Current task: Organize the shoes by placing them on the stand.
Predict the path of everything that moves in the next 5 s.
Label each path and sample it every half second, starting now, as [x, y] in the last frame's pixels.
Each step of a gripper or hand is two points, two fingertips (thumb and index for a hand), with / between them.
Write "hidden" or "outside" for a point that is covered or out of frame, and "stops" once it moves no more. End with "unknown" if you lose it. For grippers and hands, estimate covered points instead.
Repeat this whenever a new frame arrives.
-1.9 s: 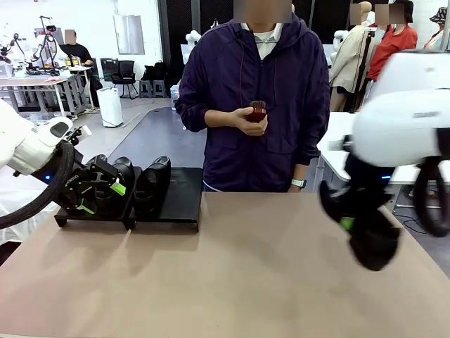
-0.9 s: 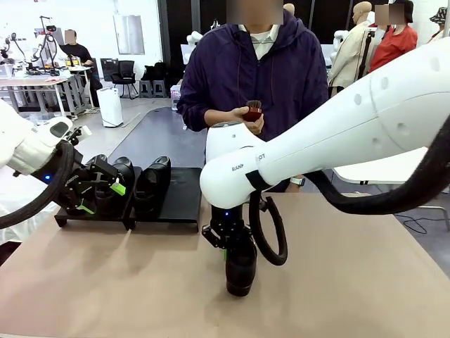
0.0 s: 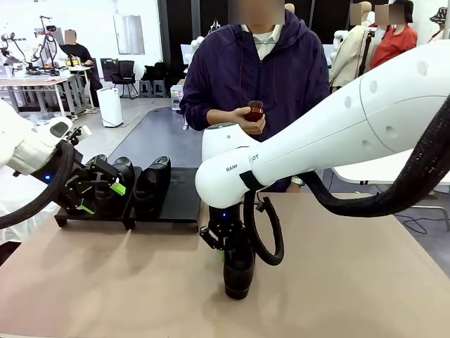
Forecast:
red-brown shoe brush: [254, 112] [261, 111] [274, 112] [270, 112] [264, 111] [259, 111] [261, 109] [262, 108] stops
hand on the left: [250, 109]/[264, 115] [257, 108]/[271, 115] [270, 110]/[284, 117] [267, 110]/[281, 116] [261, 109]/[275, 115] [256, 108]/[270, 114] [257, 107]/[271, 113] [259, 106]/[272, 113] [256, 105]/[270, 112] stops
hand on the right: [285, 198]/[288, 208] [289, 198]/[292, 208] [300, 198]/[303, 208] [296, 197]/[299, 207] [290, 197]/[294, 207] stops
robot's left gripper: [122, 192]/[94, 208] [122, 192]/[94, 209] [122, 192]/[94, 208] [122, 192]/[94, 208] [122, 192]/[94, 208] [122, 192]/[94, 208] [122, 192]/[94, 208] [137, 193]/[109, 210] [248, 237]/[214, 251] [252, 241]/[218, 252] [236, 245]/[203, 253]
robot's right gripper: [229, 260]/[224, 259] [241, 240]/[220, 240] [344, 209]/[304, 209] outside/[419, 210] outside/[426, 206] outside/[426, 212] stops

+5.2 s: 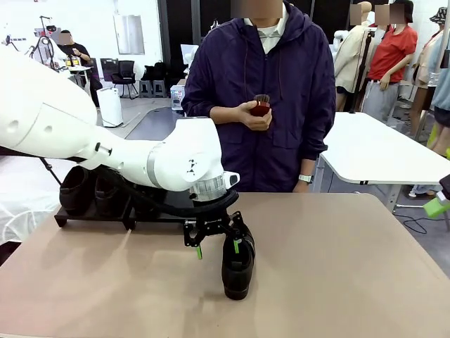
black leather shoe: [238, 261] [238, 261] [239, 259] [242, 254] [226, 211] [215, 211] [202, 205] [185, 182] [177, 171] [178, 177] [183, 182]
red-brown shoe brush: [260, 106] [264, 107] stops
hand on the left: [257, 103]/[271, 110] [260, 105]/[274, 112] [263, 106]/[277, 113] [265, 108]/[278, 114] [265, 107]/[278, 114] stops
robot's left gripper: [236, 250]/[203, 255] [239, 250]/[210, 254] [232, 252]/[219, 253] [230, 247]/[228, 247] [214, 204]/[212, 204] [191, 205]/[189, 205] [191, 206]/[190, 206] [169, 171]/[167, 171] [162, 171]/[161, 171] [164, 177]/[163, 177] [169, 181]/[167, 181]

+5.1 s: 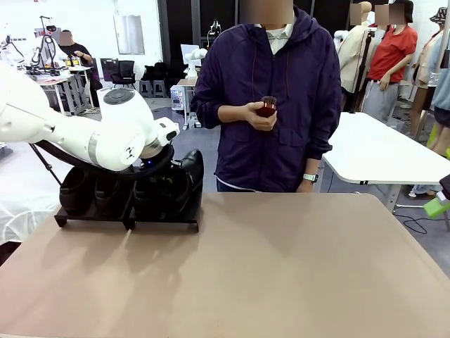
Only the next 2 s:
robot's left gripper: [170, 180]/[167, 180] [177, 176]/[161, 176] [188, 161]/[162, 159] [181, 154]/[156, 156] [110, 169]/[92, 173]

